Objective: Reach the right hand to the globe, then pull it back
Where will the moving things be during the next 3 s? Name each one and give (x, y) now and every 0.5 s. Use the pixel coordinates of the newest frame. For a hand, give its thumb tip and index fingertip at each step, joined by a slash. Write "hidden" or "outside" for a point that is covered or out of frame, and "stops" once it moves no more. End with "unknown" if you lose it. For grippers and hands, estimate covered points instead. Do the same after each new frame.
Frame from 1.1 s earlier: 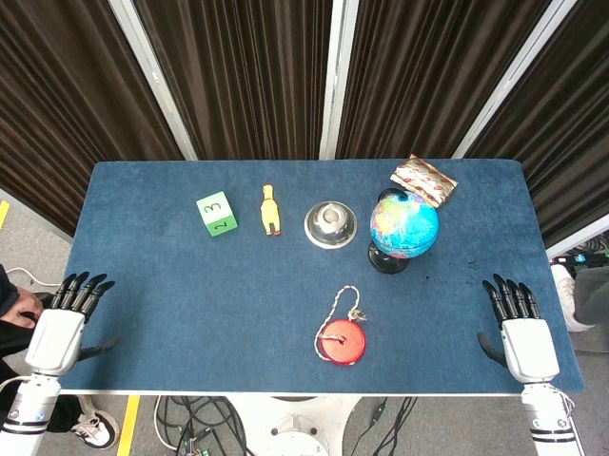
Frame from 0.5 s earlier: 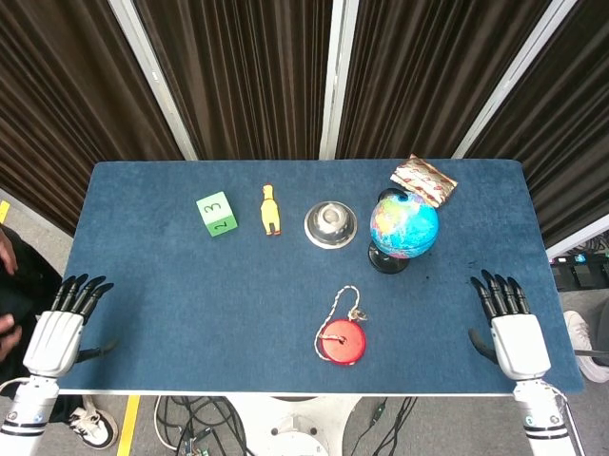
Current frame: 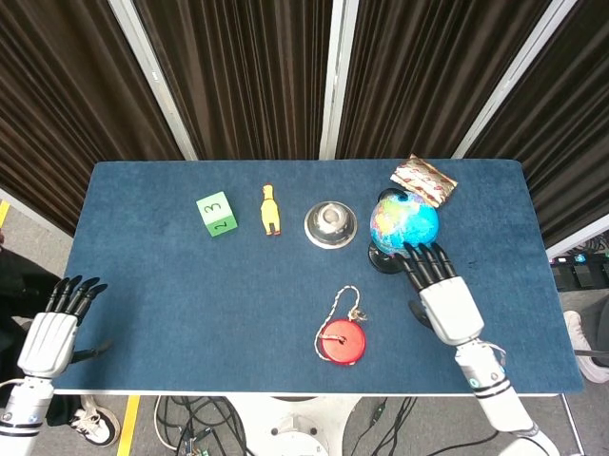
right robot hand: (410, 302)/(395, 255) (401, 296)/(385, 249) (420, 289)/(412, 239) (452, 282)/(461, 230) (435, 283)/(434, 232) (416, 289)/(406, 240) (460, 283)/(473, 234)

